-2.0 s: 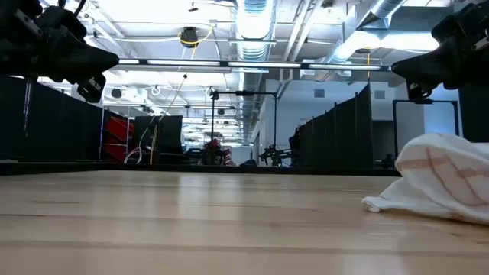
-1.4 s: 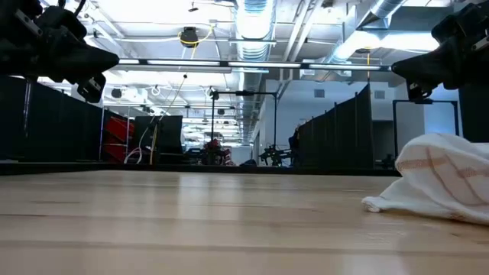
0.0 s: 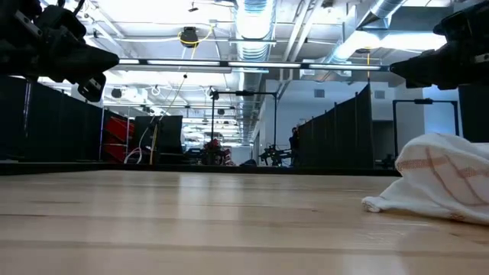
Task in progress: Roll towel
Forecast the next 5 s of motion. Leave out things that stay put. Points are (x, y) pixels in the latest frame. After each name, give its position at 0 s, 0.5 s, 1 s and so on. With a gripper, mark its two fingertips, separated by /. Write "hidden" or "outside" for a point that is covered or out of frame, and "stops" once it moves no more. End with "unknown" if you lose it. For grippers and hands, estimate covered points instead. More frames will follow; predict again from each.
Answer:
white towel with red checks: (447, 180) (447, 180) (447, 180) (447, 180) (447, 180) (447, 180) (447, 180) (447, 180) (422, 167) (348, 152) (258, 145)
robot's left gripper: (117, 60)/(117, 60) (118, 59)/(118, 59) (123, 53)/(123, 53) (122, 51)/(122, 51) (119, 49)/(119, 49) (117, 61)/(117, 61) stops
robot's right gripper: (386, 74)/(386, 74) (387, 44)/(387, 44) outside (332, 3)/(332, 3) (381, 87)/(373, 97) (402, 156)/(388, 162) (384, 186)/(377, 185) (405, 191)/(392, 191) (395, 199)/(395, 200) (243, 108)/(243, 108) (225, 49)/(225, 49)

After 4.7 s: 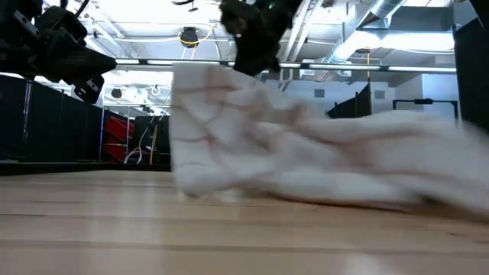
white towel with red checks: (309, 147) (223, 144) (248, 138) (272, 132) (296, 126) (300, 122) (305, 119) (307, 117) (307, 115) (303, 115) (287, 111)
robot's left gripper: (114, 65)/(114, 65) (115, 64)/(115, 64) (116, 64)/(116, 64) (128, 71)/(127, 68) (156, 104)/(153, 100) (228, 137)/(226, 134) (271, 144)/(270, 142) (267, 154)/(266, 153) (266, 158)/(264, 157) (255, 122)/(255, 122) (196, 62)/(196, 62)
robot's right gripper: (232, 90)/(232, 90) (246, 62)/(246, 62) (287, 12)/(288, 12) (292, 7)/(292, 7) outside outside outside outside outside outside (314, 29)/(314, 29)

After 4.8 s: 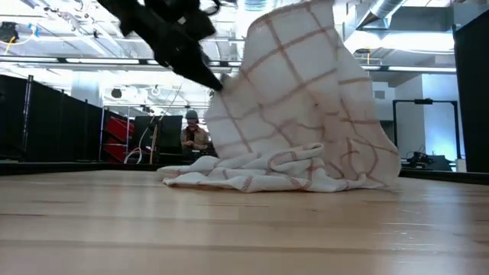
white towel with red checks: (298, 116) (270, 104) (241, 93) (275, 95) (367, 145) (363, 137) (361, 137) (334, 137) (273, 137) (202, 132) (167, 143)
robot's left gripper: (220, 87)/(220, 87) (173, 29)/(173, 29) outside outside outside (190, 28)/(186, 26) (267, 90)/(260, 81) (284, 121)/(278, 110) outside outside (182, 36)/(182, 36)
robot's right gripper: (315, 14)/(315, 14) (313, 21)/(313, 21) outside outside outside outside (331, 6)/(331, 6) (327, 13)/(327, 13) outside outside (302, 52)/(302, 52)

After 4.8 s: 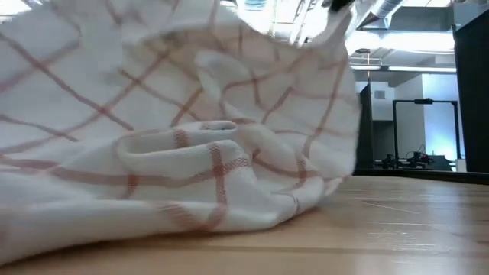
white towel with red checks: (168, 130) (165, 162) (167, 171) (170, 174) (171, 176) (164, 176) (151, 179) (141, 181) (140, 182) (140, 184) (146, 186)
robot's left gripper: outside (182, 90)/(182, 90) (177, 114)/(179, 108) (135, 135)/(130, 132) (108, 173)/(104, 170) (91, 179)/(86, 176) (62, 182)/(53, 178) (96, 115)/(87, 104) (126, 151)/(120, 147) (134, 180)/(130, 179) (130, 182)/(126, 182)
robot's right gripper: (329, 19)/(329, 19) (289, 96)/(289, 96) (283, 105)/(287, 111) (270, 126)/(272, 130) (288, 175)/(292, 175) (304, 177)/(308, 179) (318, 174)/(322, 178) (318, 143)/(320, 149) (264, 159)/(262, 164) (241, 168)/(240, 174) (295, 190)/(295, 190)

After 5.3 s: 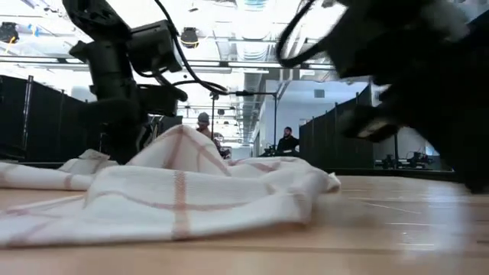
white towel with red checks: (168, 191) (159, 185) (159, 185) (158, 185) (152, 181) (195, 184) (196, 193) (197, 197) (198, 197) (209, 197) (214, 197)
robot's left gripper: (141, 180)/(138, 181) (98, 103)/(89, 98) (52, 122)/(35, 122) (35, 172)/(10, 182) (27, 106)/(27, 106) (108, 73)/(108, 73) (95, 135)/(91, 128) (45, 110)/(53, 101) (28, 174)/(35, 168) (53, 153)/(53, 153) (24, 148)/(26, 140)
robot's right gripper: (451, 201)/(451, 201) (329, 102)/(329, 102) (286, 103)/(286, 103) (289, 103)/(289, 103) (286, 86)/(286, 86) (293, 75)/(293, 75) (321, 106)/(321, 106) (324, 124)/(324, 124) (332, 131)/(332, 131) (337, 138)/(337, 138) (337, 141)/(337, 141)

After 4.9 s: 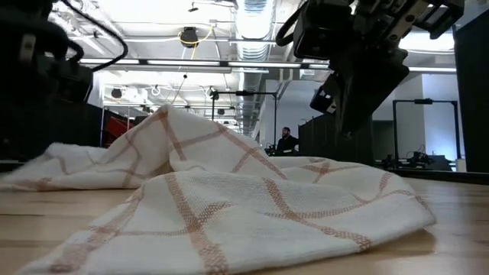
white towel with red checks: (214, 197) (214, 198) (213, 187) (211, 175) (210, 164) (215, 183) (219, 202) (222, 214) (222, 214) (222, 212) (222, 205)
robot's left gripper: (41, 151)/(42, 148) (16, 168)/(20, 158) (42, 178)/(45, 170) outside outside outside (82, 111)/(79, 102) (153, 160)/(153, 157) (171, 173)/(175, 174) (171, 182)/(172, 182) (176, 135)/(176, 135)
robot's right gripper: (336, 141)/(336, 141) (337, 141)/(337, 141) (336, 141)/(336, 141) (328, 146)/(328, 146) (289, 133)/(289, 133) (290, 137)/(290, 137) (284, 133)/(284, 133) (310, 150)/(310, 150) (360, 183)/(360, 183) (361, 182)/(361, 182) (294, 147)/(294, 147)

